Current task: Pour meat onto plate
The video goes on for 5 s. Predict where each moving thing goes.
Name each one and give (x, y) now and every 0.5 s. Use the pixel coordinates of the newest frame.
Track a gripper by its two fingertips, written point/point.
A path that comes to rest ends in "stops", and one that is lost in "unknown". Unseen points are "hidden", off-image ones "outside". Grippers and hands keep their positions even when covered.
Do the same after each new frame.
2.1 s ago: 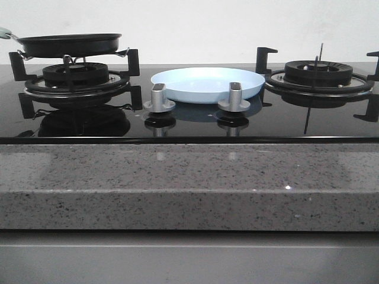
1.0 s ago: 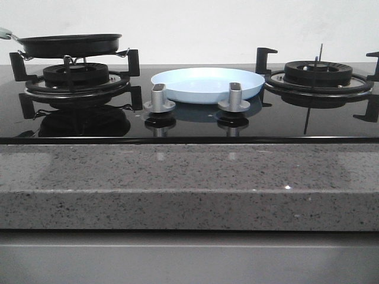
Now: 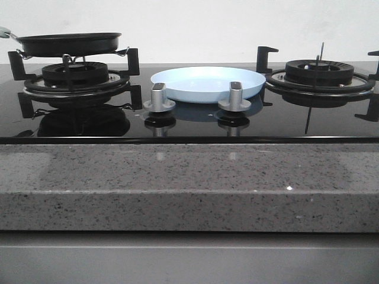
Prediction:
light blue plate: (208, 85) (208, 85) (208, 85) (208, 85) (208, 85) (208, 85) (208, 85) (208, 84) (207, 81) (204, 51) (199, 24)
robot's right gripper: outside outside outside outside outside (279, 16)/(311, 23) (248, 58)/(269, 61) (247, 74)/(266, 76) (254, 71)/(255, 72) (255, 35)/(256, 35) (253, 1)/(254, 1)

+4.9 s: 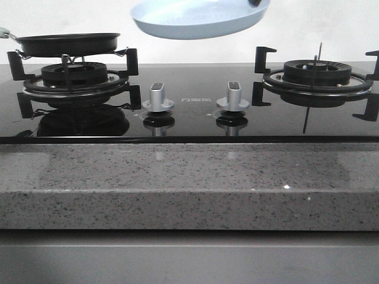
light blue plate: (200, 16) (193, 54) (189, 70) stops
black frying pan: (68, 45) (68, 45) (68, 45) (68, 45) (68, 45) (68, 45) (68, 45) (69, 43) (74, 29) (75, 2) (129, 5)
robot's right gripper: outside (252, 44)/(254, 44) stops

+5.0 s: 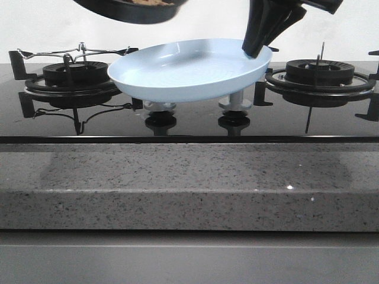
black frying pan: (130, 5) (156, 8) (160, 8) (163, 7) (132, 8) (81, 9) (64, 17) (69, 28) (74, 40) (76, 44) (76, 44)
brown meat pieces: (147, 2) (159, 13) (168, 41) (178, 68) (181, 78) stops
robot's left gripper: outside outside outside outside outside outside outside outside (0, 22)/outside outside/(1, 11) outside

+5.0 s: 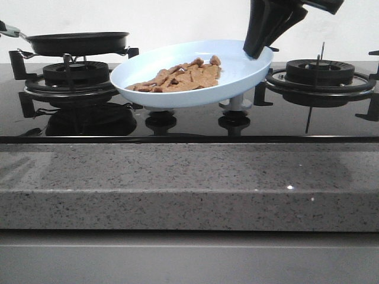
light blue plate: (191, 74) (191, 74) (191, 74) (191, 74) (190, 72) (198, 35) (201, 77) (201, 82) (200, 87) stops
brown meat pieces: (181, 78) (181, 78) (181, 78) (181, 78) (179, 77) (188, 37) (192, 80) (195, 85) stops
robot's right gripper: (253, 46)/(255, 46) (253, 46)/(255, 46) (253, 46)/(255, 46) (253, 46)/(255, 46) (252, 45)/(254, 45) (256, 24)/(257, 24) (252, 64)/(253, 64) (251, 65)/(254, 66) (248, 63)/(262, 70) (270, 24)/(270, 24) outside

